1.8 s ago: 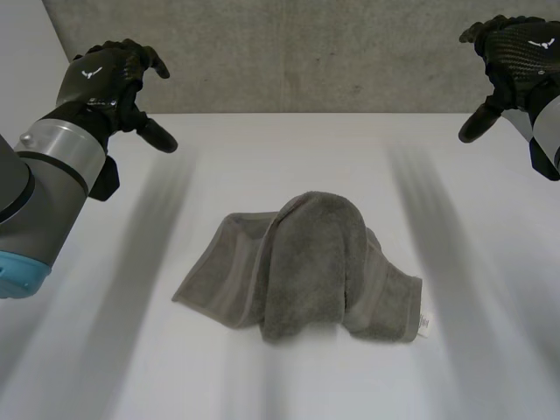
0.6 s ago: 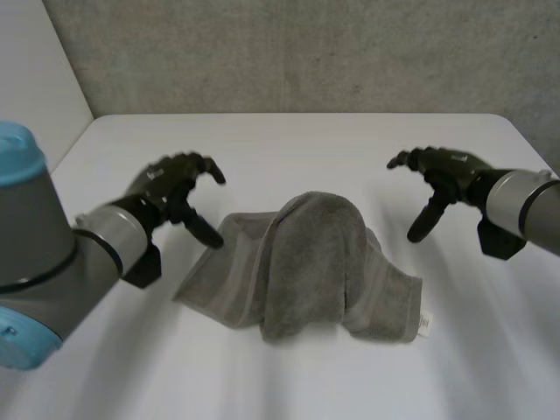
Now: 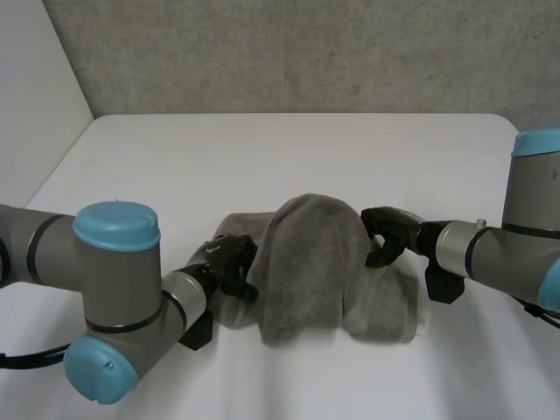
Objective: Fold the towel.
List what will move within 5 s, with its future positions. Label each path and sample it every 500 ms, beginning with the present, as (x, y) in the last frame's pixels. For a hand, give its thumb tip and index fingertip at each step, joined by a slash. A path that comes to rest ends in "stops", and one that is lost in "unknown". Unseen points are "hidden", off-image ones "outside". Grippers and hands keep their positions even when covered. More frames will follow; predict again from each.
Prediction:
grey towel: (302, 272) (303, 261) (284, 39) (305, 132) (322, 205) (320, 206) (317, 210) (318, 211) (317, 212) (323, 212) (326, 212)
left robot hand: (253, 296)/(254, 249) (205, 223)/(212, 198) (144, 10)/(161, 3) (183, 132)/(197, 120) (211, 228)/(222, 212) (197, 229)/(207, 213) (193, 229)/(205, 211) (200, 238)/(215, 215) (190, 244)/(203, 229) (200, 240)/(214, 221) (208, 239)/(221, 220)
right robot hand: (369, 262)/(367, 234) (378, 226)/(361, 203) (444, 52)/(418, 12) (428, 155)/(406, 123) (417, 235)/(398, 211) (424, 233)/(405, 208) (423, 235)/(404, 209) (422, 236)/(403, 210) (420, 236)/(402, 210) (441, 224)/(425, 199) (446, 220)/(431, 196)

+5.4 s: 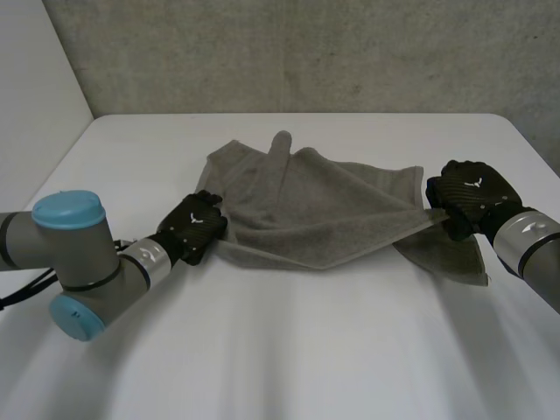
grey towel: (326, 213) (326, 212) (321, 188) (296, 129) (282, 138) (313, 183) (329, 198) (324, 223) (325, 225) (323, 222) (319, 221)
left robot hand: (213, 240)/(225, 222) (175, 211)/(186, 191) (140, 155)/(151, 133) (133, 89)/(145, 62) (147, 144)/(160, 117) (155, 170)/(169, 145) (128, 151)/(142, 124) (140, 172)/(153, 148) (172, 176)/(184, 151) (195, 175)/(209, 148) (195, 184)/(219, 137)
right robot hand: (444, 220)/(430, 197) (454, 233)/(437, 208) (457, 188)/(436, 163) (445, 97)/(426, 74) (443, 129)/(422, 102) (450, 171)/(430, 143) (475, 171)/(451, 143) (461, 220)/(435, 197) (445, 211)/(423, 191) (435, 200)/(415, 181) (446, 204)/(416, 167)

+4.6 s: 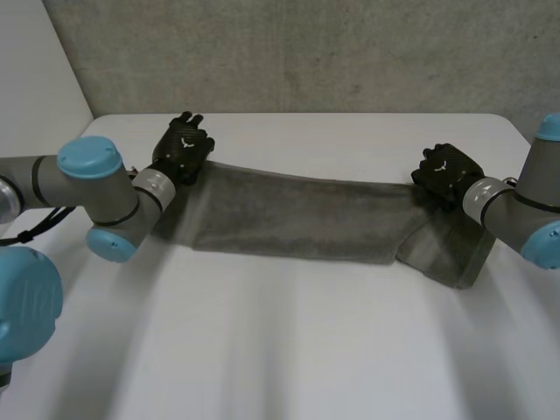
grey towel: (322, 220) (318, 221) (318, 221) (318, 221) (321, 223) (411, 240) (385, 234) (368, 238) (354, 241) stops
left robot hand: (198, 173)/(212, 145) (194, 187)/(220, 135) (171, 162)/(198, 89) (156, 212)/(179, 147) (156, 222)/(181, 168) (153, 231)/(176, 169) (154, 234)/(178, 171) (189, 221)/(218, 154) (230, 218)/(264, 150) (277, 261)/(319, 200) (273, 298)/(317, 239)
right robot hand: (435, 198)/(415, 178) (449, 206)/(417, 165) (469, 196)/(437, 125) (474, 280)/(438, 215) (466, 277)/(440, 240) outside (437, 149)/(410, 112) (399, 183)/(367, 122) (384, 226)/(350, 147) (440, 281)/(412, 215) (452, 295)/(428, 248)

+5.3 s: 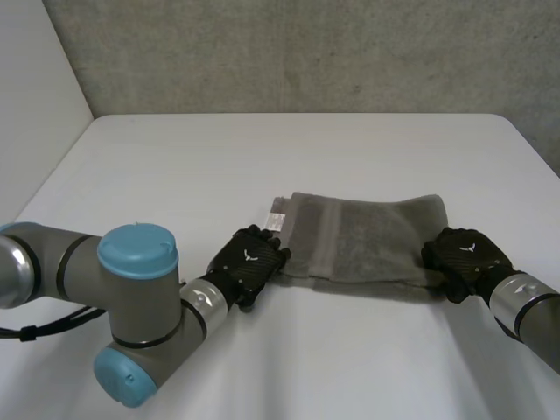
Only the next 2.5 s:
grey towel: (360, 246) (356, 248) (343, 249) (329, 249) stops
left robot hand: (246, 308)/(287, 254) (239, 319)/(281, 251) (216, 287)/(251, 214) (210, 237)/(234, 162) (280, 237)/(305, 164) (299, 276)/(322, 208)
right robot hand: (452, 296)/(426, 258) (430, 258)/(404, 224) (356, 259)/(330, 229) (300, 279)/(277, 242) (381, 252)/(360, 173) (359, 268)/(345, 202)

